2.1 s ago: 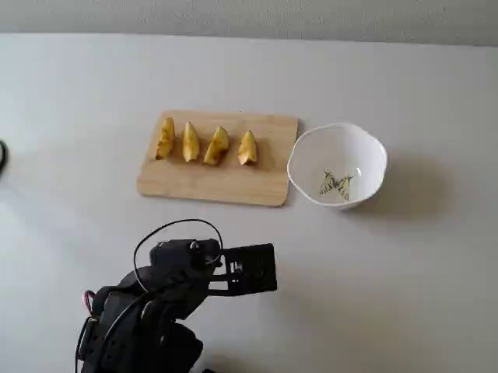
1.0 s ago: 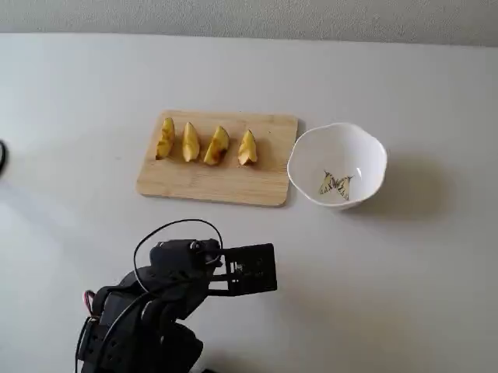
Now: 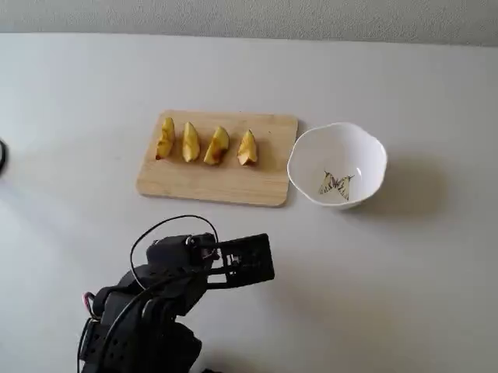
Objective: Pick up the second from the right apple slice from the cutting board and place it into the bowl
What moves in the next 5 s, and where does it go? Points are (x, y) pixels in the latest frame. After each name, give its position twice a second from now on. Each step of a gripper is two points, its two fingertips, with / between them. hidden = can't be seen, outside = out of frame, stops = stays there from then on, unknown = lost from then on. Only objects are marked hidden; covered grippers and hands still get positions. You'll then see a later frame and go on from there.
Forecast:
apple slice: (217, 146) (217, 146) (217, 146) (217, 146) (220, 148) (224, 150) (223, 149) (223, 84) (340, 109) (350, 133) (338, 180)
black robot gripper: (191, 286)/(182, 284) (205, 221)/(195, 213) (217, 190)/(199, 179) (228, 160)/(203, 145) (230, 157)/(209, 141) (230, 161)/(216, 145) (228, 159)/(216, 144) (229, 96)/(215, 76) (338, 123)/(331, 99) (348, 132)/(342, 106) (346, 131)/(336, 95)

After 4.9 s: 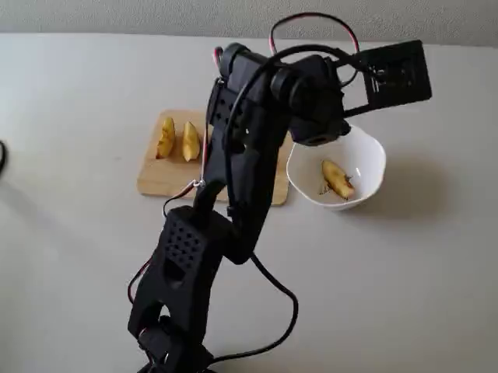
black robot gripper: (346, 131)/(336, 95) outside (101, 277)/(83, 258) (146, 244)/(132, 229) (173, 284)/(163, 283) (179, 294)/(169, 292) stops

